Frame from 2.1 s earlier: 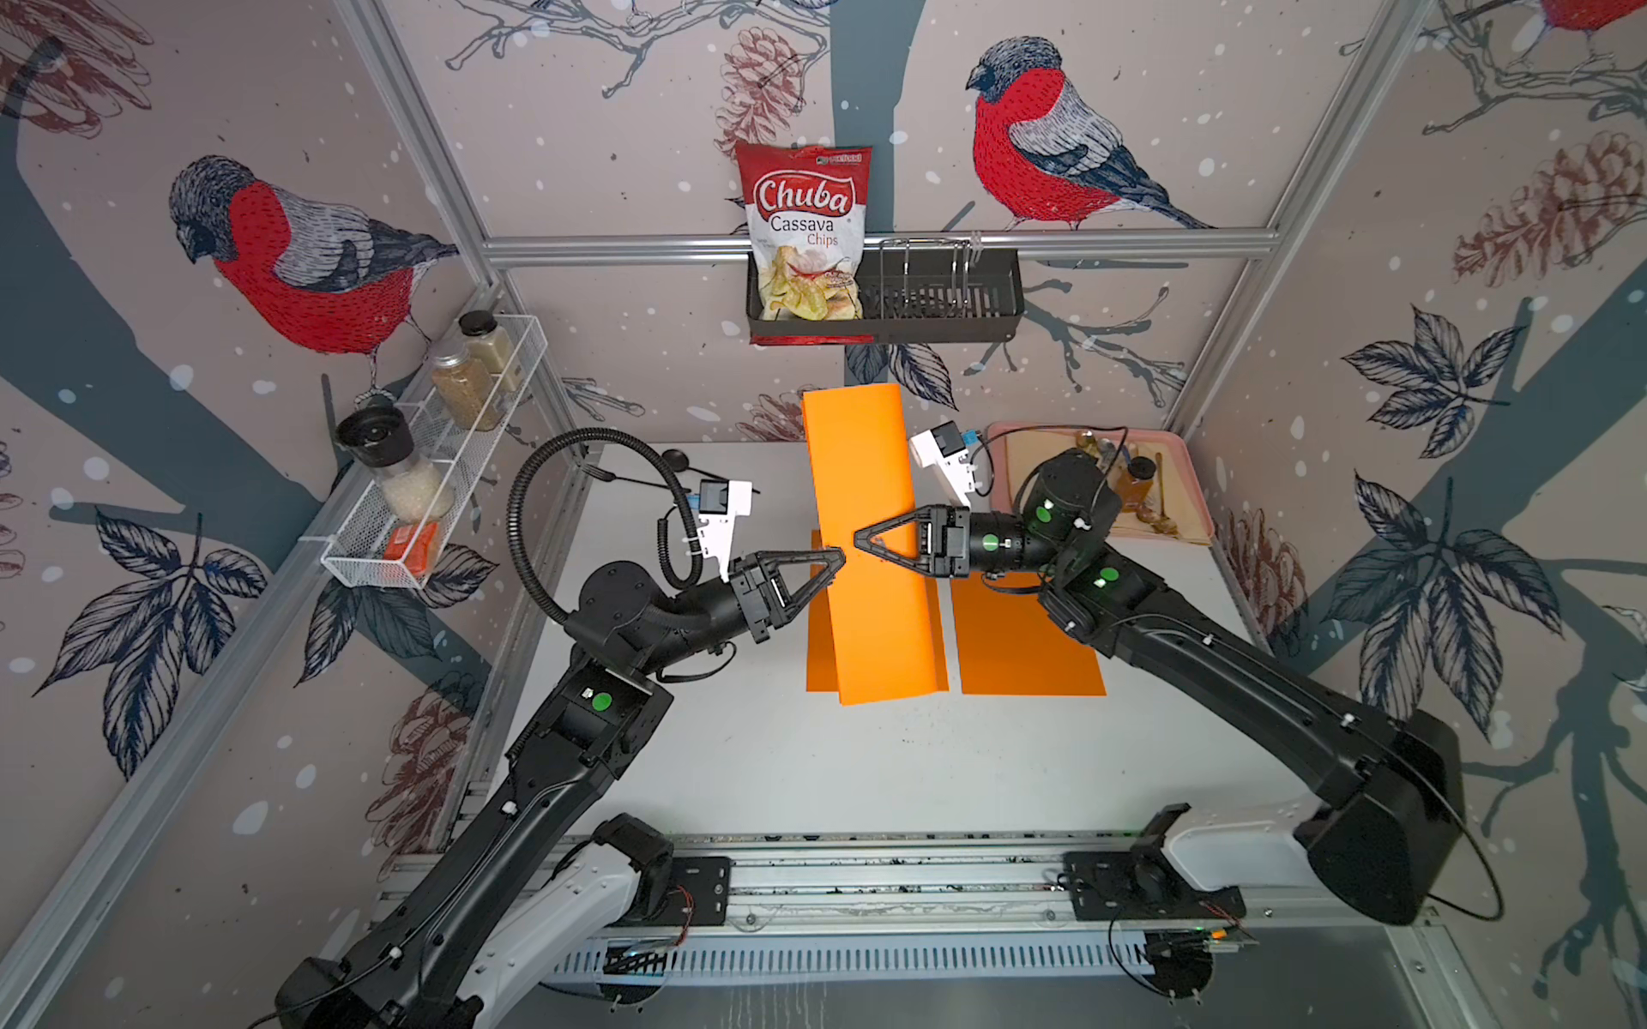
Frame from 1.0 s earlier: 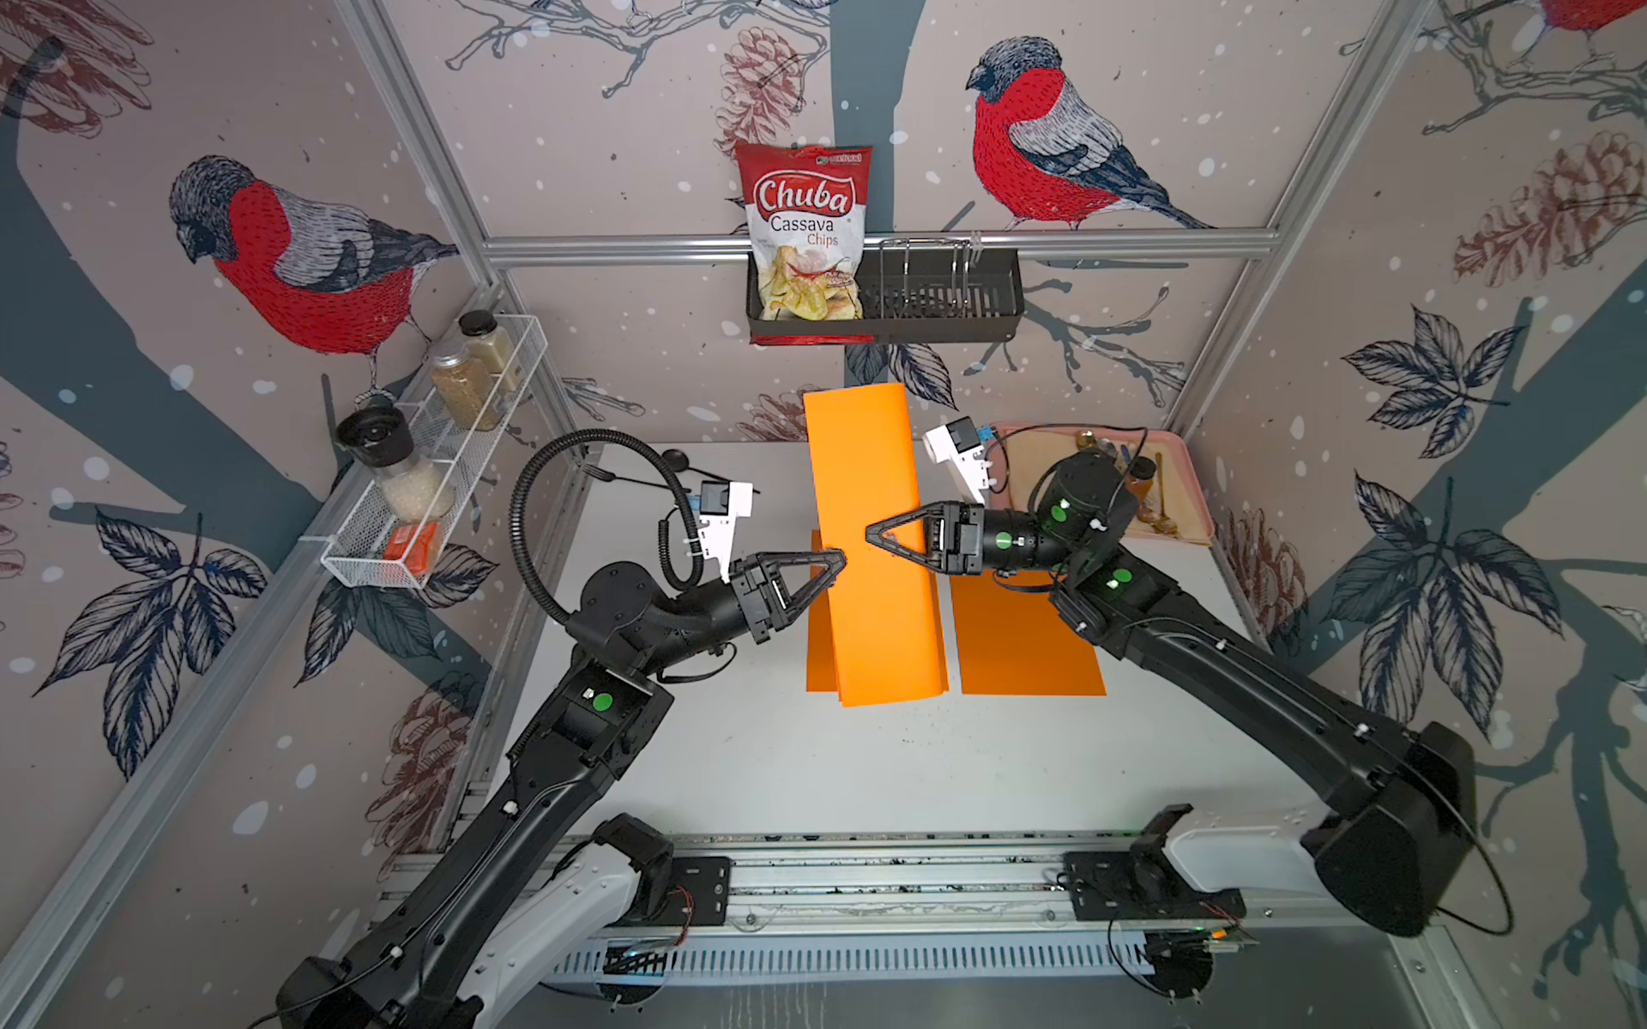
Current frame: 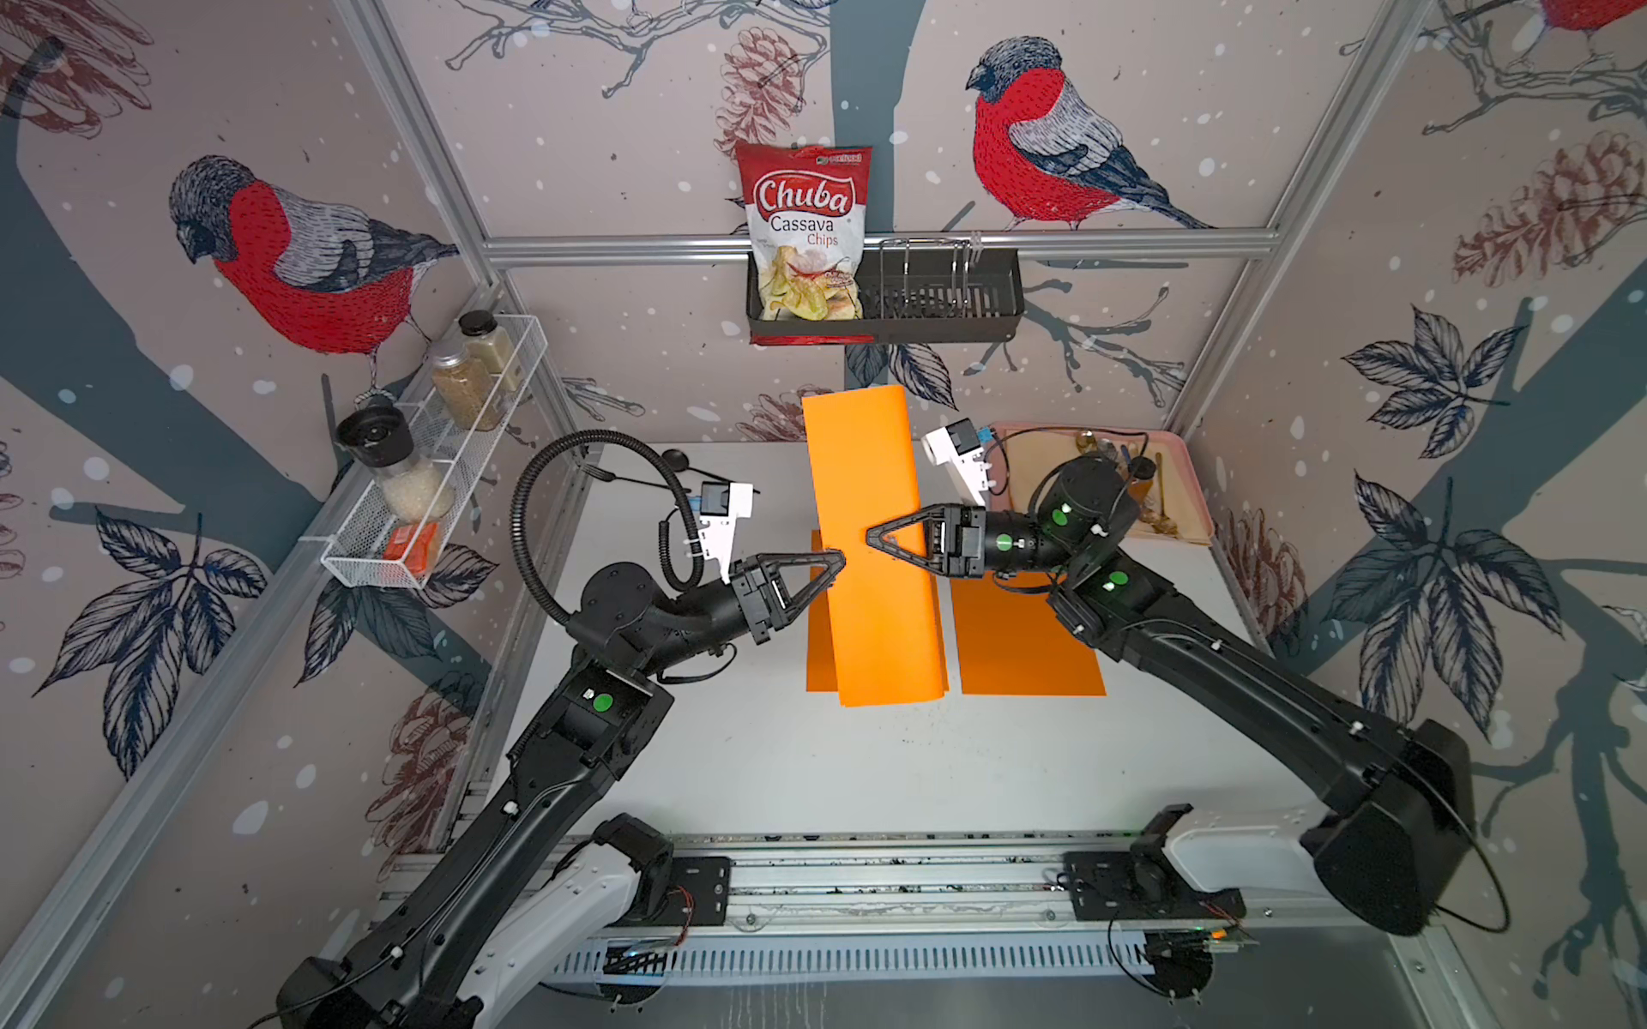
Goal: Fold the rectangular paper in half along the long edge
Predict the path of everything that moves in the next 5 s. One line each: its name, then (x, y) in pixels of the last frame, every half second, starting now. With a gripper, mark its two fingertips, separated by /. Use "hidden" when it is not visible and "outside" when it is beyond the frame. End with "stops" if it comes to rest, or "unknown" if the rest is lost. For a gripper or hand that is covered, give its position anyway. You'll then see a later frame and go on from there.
robot's right gripper: (868, 536)/(865, 535) (861, 537)/(860, 535) (861, 533)/(861, 531) (862, 508)/(862, 505) (854, 505)/(857, 502) (855, 506)/(857, 503) (855, 509)/(857, 506) (863, 513)/(865, 508) (875, 544)/(866, 536) (886, 556)/(875, 548) (877, 554)/(872, 549)

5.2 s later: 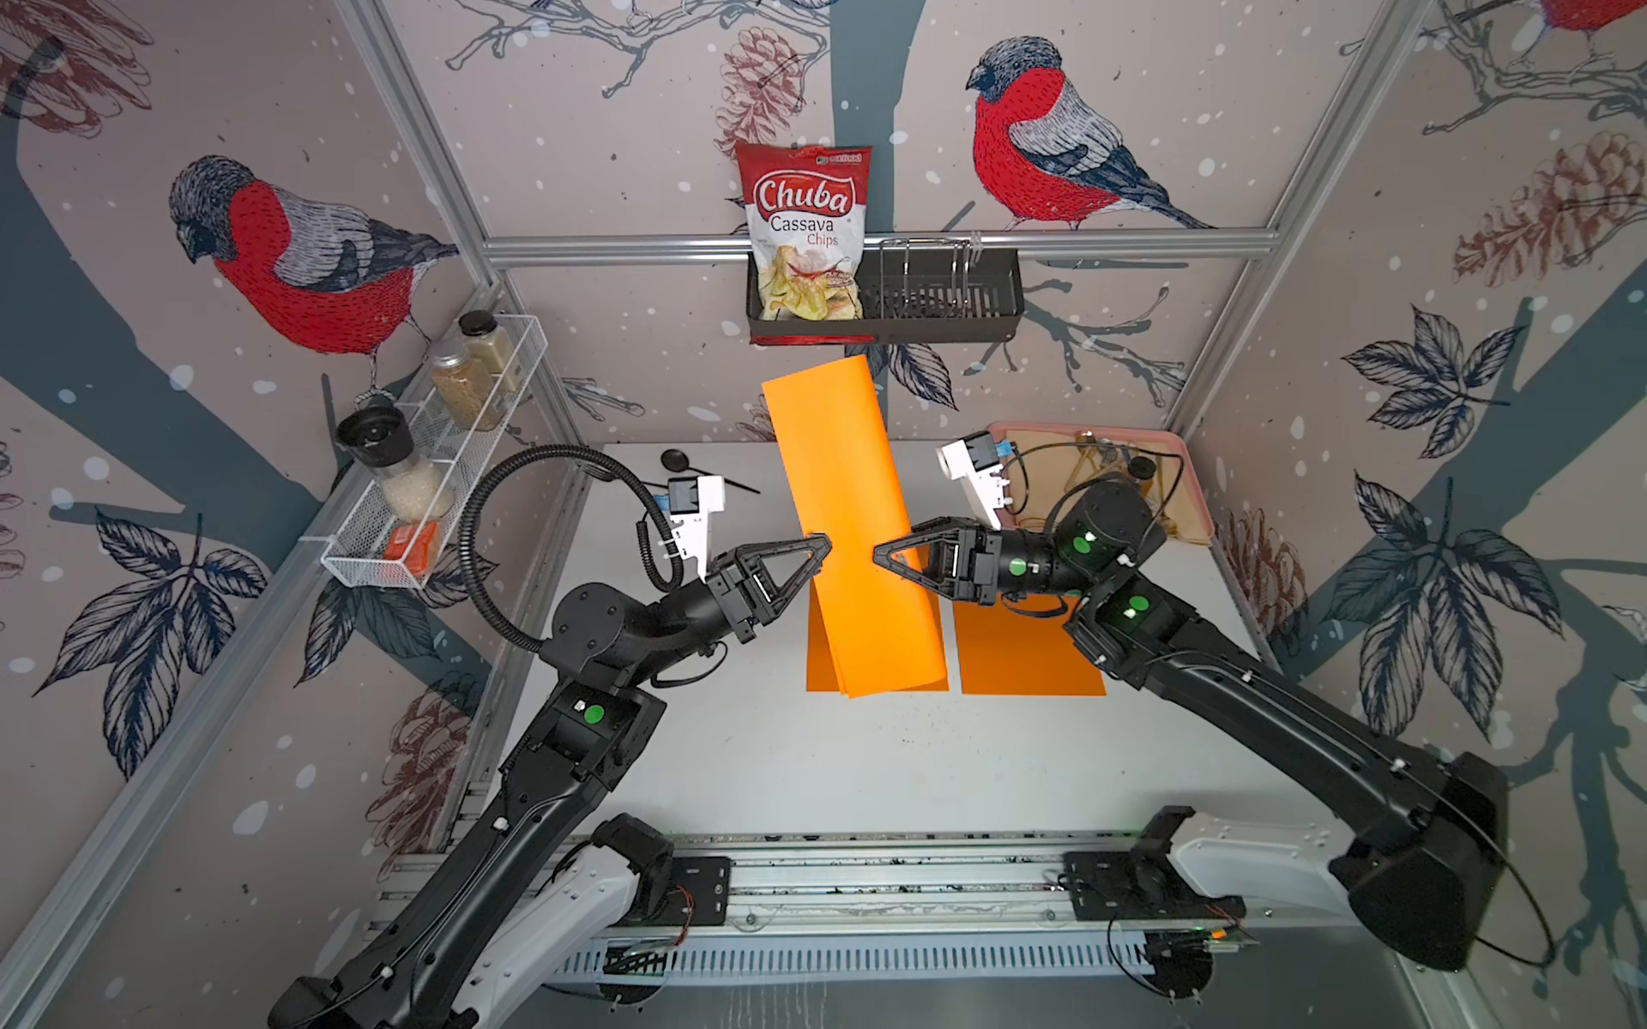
robot's right gripper: (875, 553)/(871, 547) (874, 551)/(871, 546) (873, 551)/(870, 547) (871, 550)/(869, 546) (889, 589)/(873, 576) (905, 596)/(889, 587) (893, 584)/(885, 578) (891, 584)/(882, 576) (899, 602)/(885, 591) stops

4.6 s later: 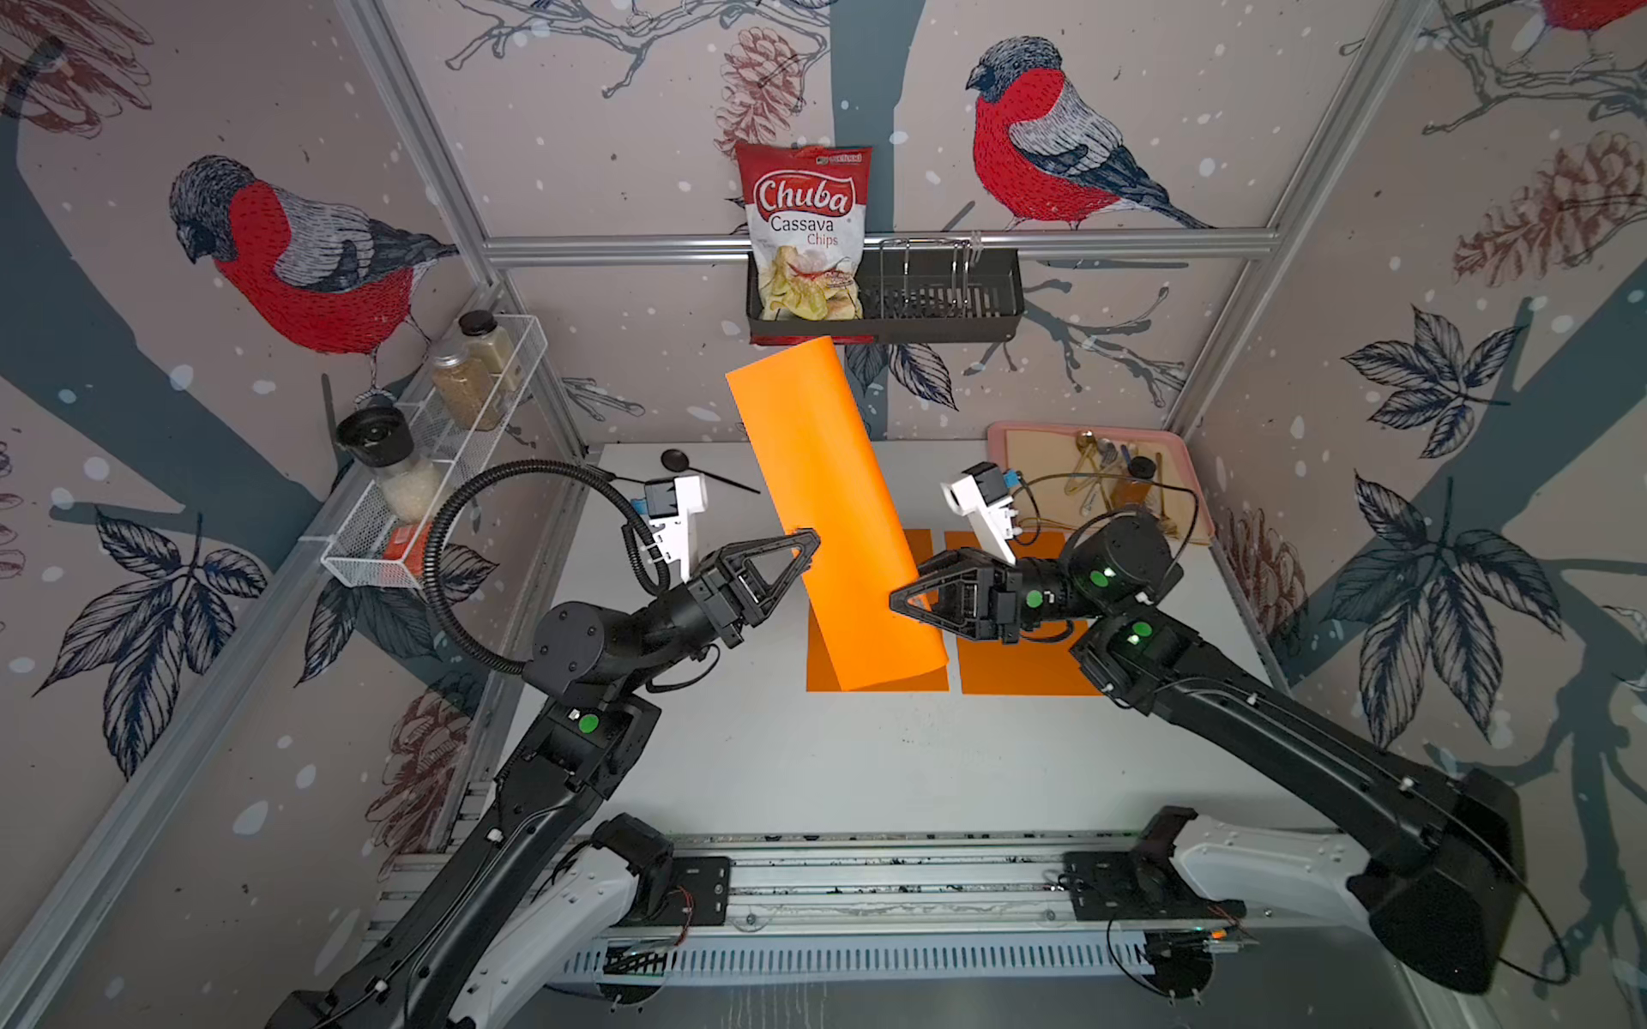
orange paper sheet: (836, 512) (836, 510) (836, 509) (834, 511) (848, 528) (860, 551) stops
robot's left gripper: (814, 538)/(814, 538) (815, 537)/(816, 539) (815, 537)/(816, 538) (815, 538)/(815, 538) (826, 545)/(826, 546) (840, 573)/(840, 573) stops
robot's right gripper: (891, 599)/(882, 591) (888, 598)/(881, 590) (886, 594)/(880, 587) (886, 594)/(880, 586) (898, 580)/(883, 563) (884, 541)/(870, 525) (880, 530)/(871, 521) stops

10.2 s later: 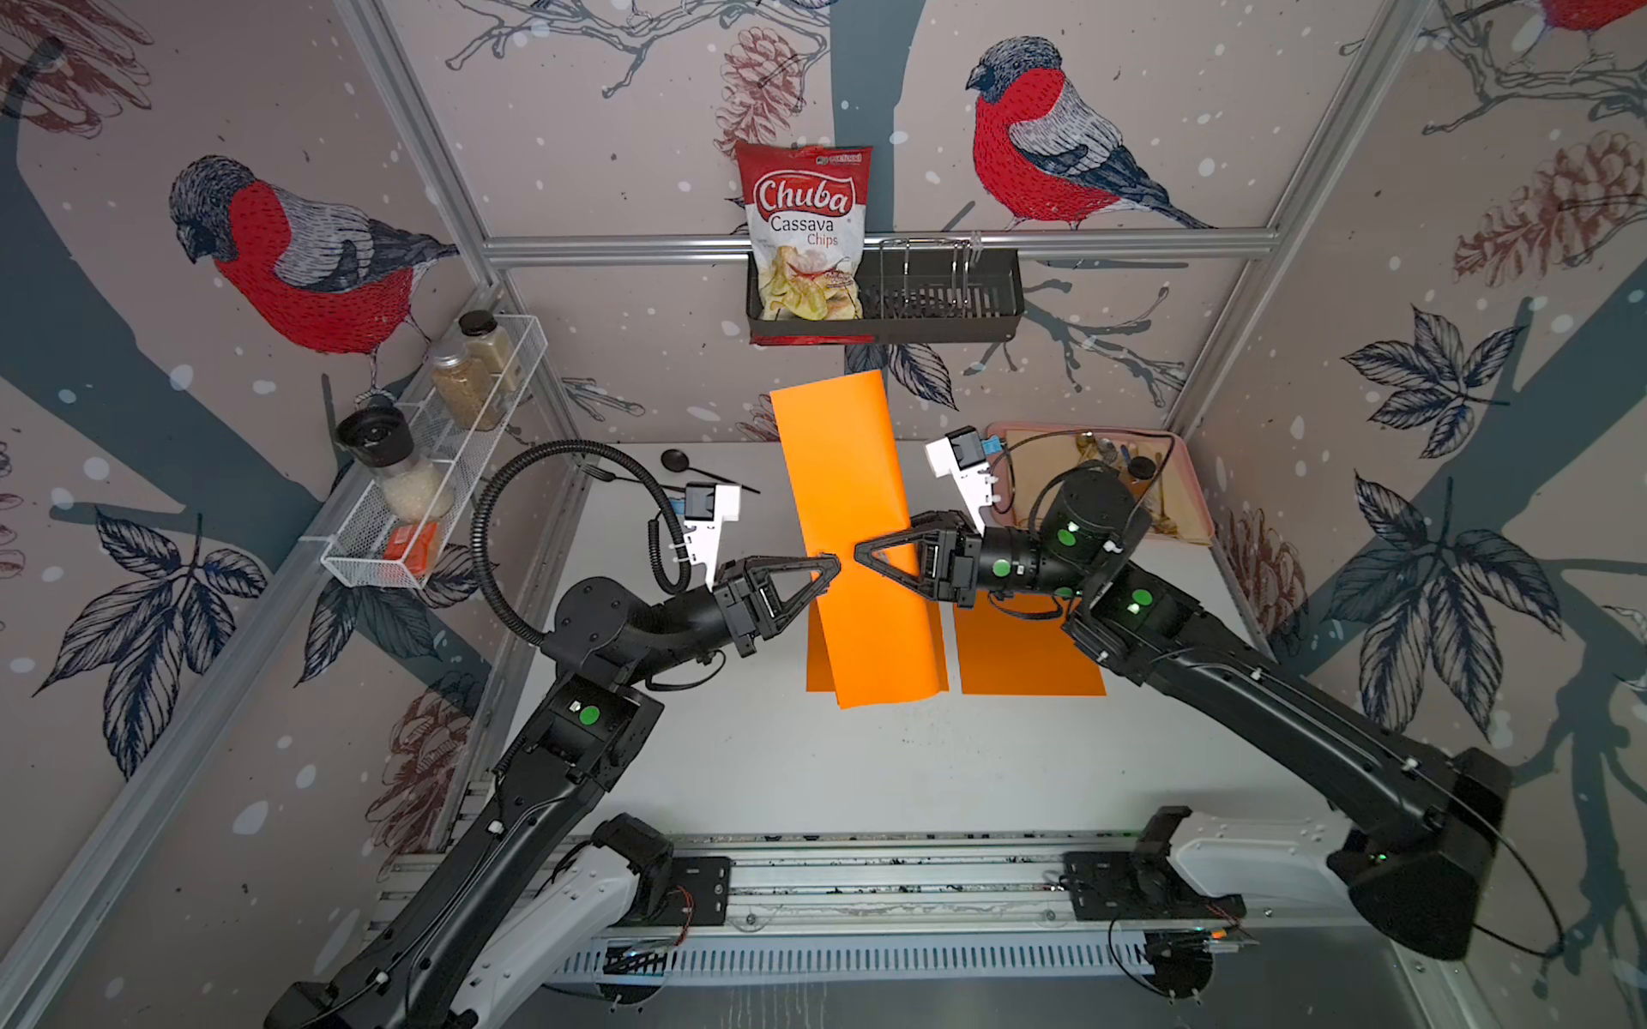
orange paper sheet: (857, 538) (860, 540) (862, 551) (860, 551) (860, 555) (860, 556) (861, 557) (856, 562) (842, 570) stops
robot's right gripper: (857, 551)/(856, 543) (856, 550)/(856, 547) (867, 553)/(867, 553) (881, 542)/(881, 538) (896, 535)/(896, 534) (908, 547)/(907, 546) (883, 556)/(882, 553) (880, 554)/(880, 554) (866, 566)/(866, 566) (854, 569)/(854, 569) (854, 574)/(852, 565)

